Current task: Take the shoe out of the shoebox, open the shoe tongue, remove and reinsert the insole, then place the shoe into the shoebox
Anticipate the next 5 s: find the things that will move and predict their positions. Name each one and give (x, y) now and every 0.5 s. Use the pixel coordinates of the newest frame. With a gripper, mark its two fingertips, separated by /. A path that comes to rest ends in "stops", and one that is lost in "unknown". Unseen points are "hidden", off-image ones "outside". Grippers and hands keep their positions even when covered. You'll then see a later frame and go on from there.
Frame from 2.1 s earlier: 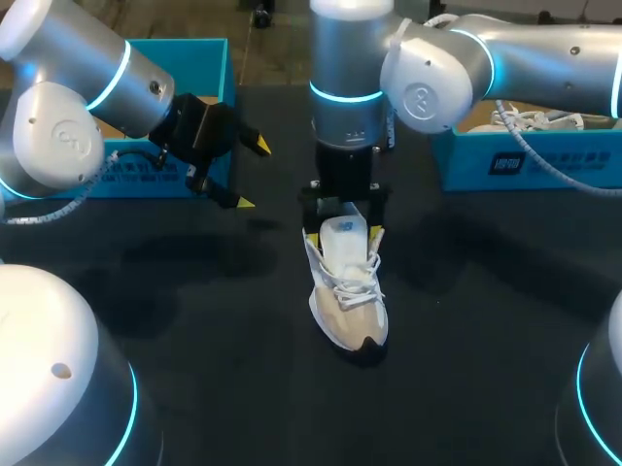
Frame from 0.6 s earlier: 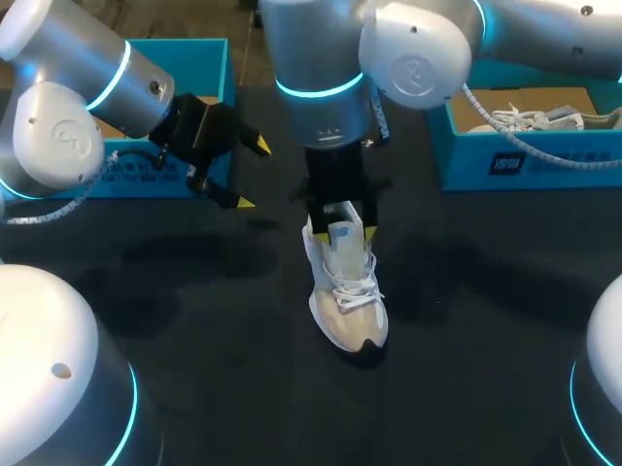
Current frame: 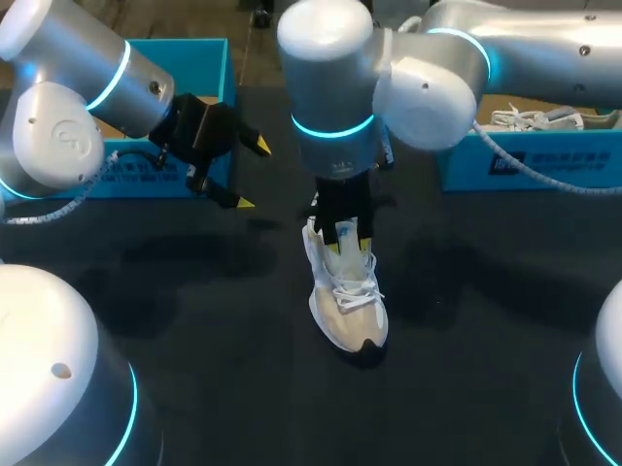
white and beige sneaker: (346, 278) (346, 278) (346, 278) (346, 278) (346, 278) (346, 278) (346, 278) (346, 278) (346, 278) (347, 275) (339, 267)
robot's right gripper: (339, 251)/(359, 247) (338, 249)/(353, 246) (332, 233)/(359, 221) (334, 218)/(367, 180) (331, 208)/(348, 162) (328, 208)/(341, 165) (328, 215)/(331, 173) (330, 216)/(331, 175) (333, 218)/(335, 187) (333, 214)/(334, 203) (337, 208)/(339, 202)

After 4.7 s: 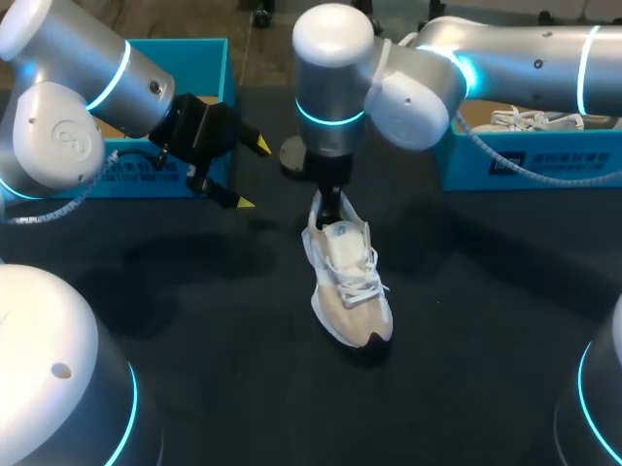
white and beige sneaker: (347, 274) (334, 262) (339, 225) (349, 188) (345, 178) (393, 161) (471, 132) (502, 116) (510, 109) (546, 88) (542, 73)
robot's right gripper: (332, 211)/(333, 204) (338, 198)/(340, 191) (347, 157)/(349, 150) (353, 119)/(355, 112) (350, 116)/(352, 109) (388, 100)/(389, 92) (459, 74)/(459, 67) (485, 59)/(486, 52) (499, 51)/(500, 44) (552, 33)/(553, 26) (583, 11)/(585, 6)

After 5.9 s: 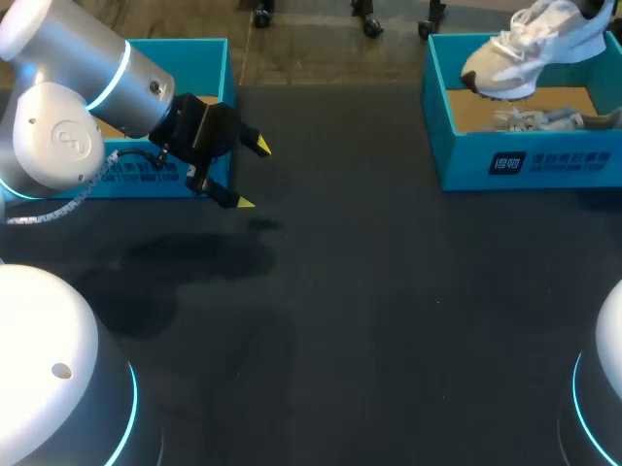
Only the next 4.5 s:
white and beige sneaker: (536, 47) (531, 27) (538, 28) (540, 41) (539, 53) (535, 67) (530, 81) (527, 92) stops
robot's right gripper: (604, 17)/(612, 14) (609, 16)/(619, 16) (617, 23)/outside (620, 33)/outside (613, 48)/(620, 48) (603, 67)/(611, 67) (597, 83)/(605, 83) (594, 92)/(602, 92) (578, 90)/(614, 90) (569, 78)/(615, 78)

